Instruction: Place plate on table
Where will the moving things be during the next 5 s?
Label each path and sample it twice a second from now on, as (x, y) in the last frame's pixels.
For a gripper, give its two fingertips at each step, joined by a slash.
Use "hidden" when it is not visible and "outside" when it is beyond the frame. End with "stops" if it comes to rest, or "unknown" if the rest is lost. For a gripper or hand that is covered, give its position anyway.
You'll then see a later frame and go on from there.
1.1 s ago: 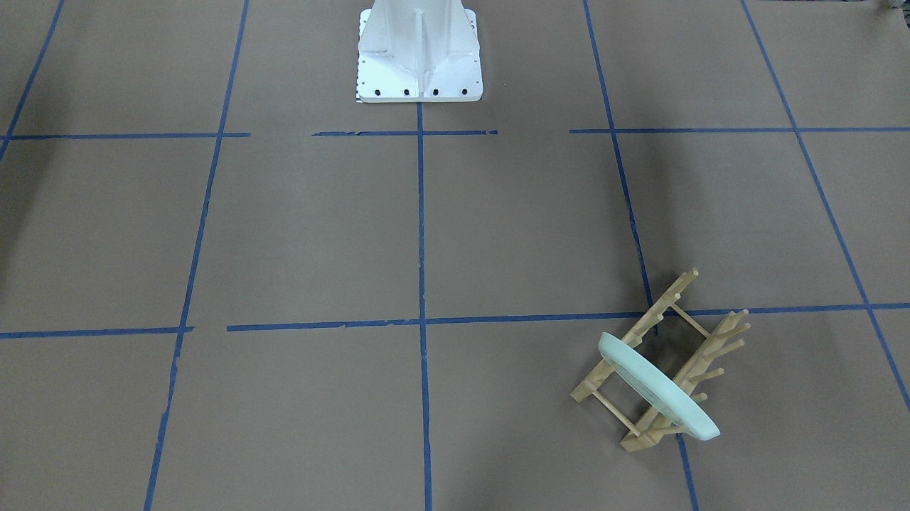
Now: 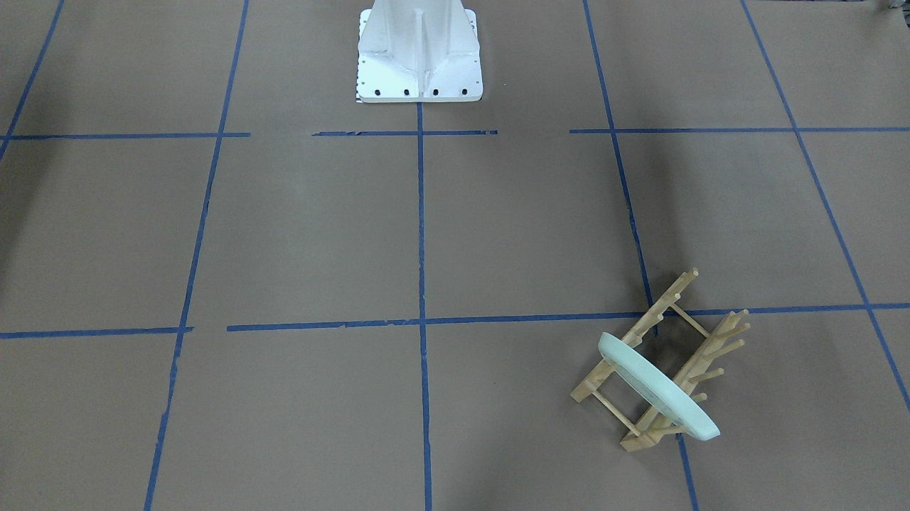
pale green plate: (658, 386) (658, 386) (658, 386) (658, 386) (658, 386) (658, 386) (658, 380) (655, 358) (652, 335) (628, 298) (583, 246)
robot's left gripper: outside outside (844, 308)/(824, 316) (752, 353)/(749, 366) (684, 363)/(682, 375) (677, 378)/(674, 390) (678, 393)/(675, 403) (676, 402)/(676, 402) (683, 357)/(683, 358) (578, 280)/(578, 281) (517, 232)/(516, 233)

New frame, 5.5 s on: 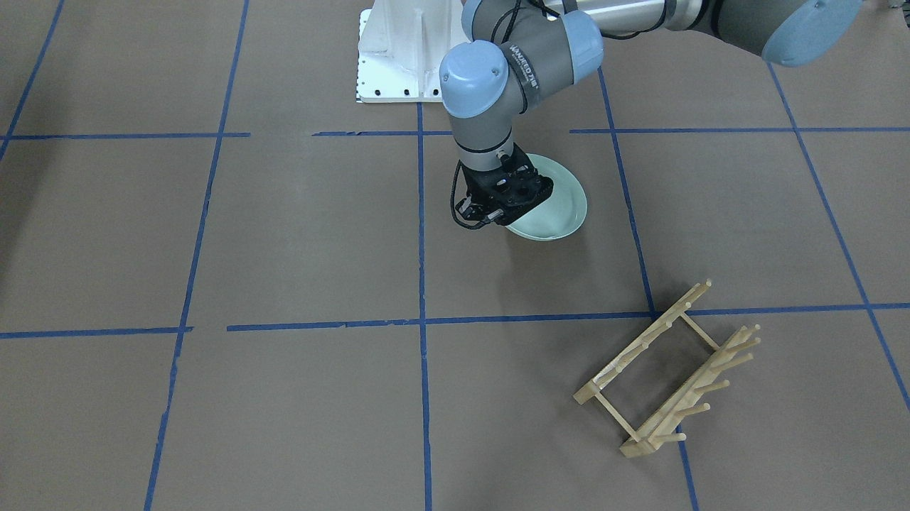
robot's left gripper: (500, 222)/(499, 223) (492, 221)/(489, 223) (565, 224)/(524, 242) (840, 221)/(773, 231) outside outside outside outside outside stops

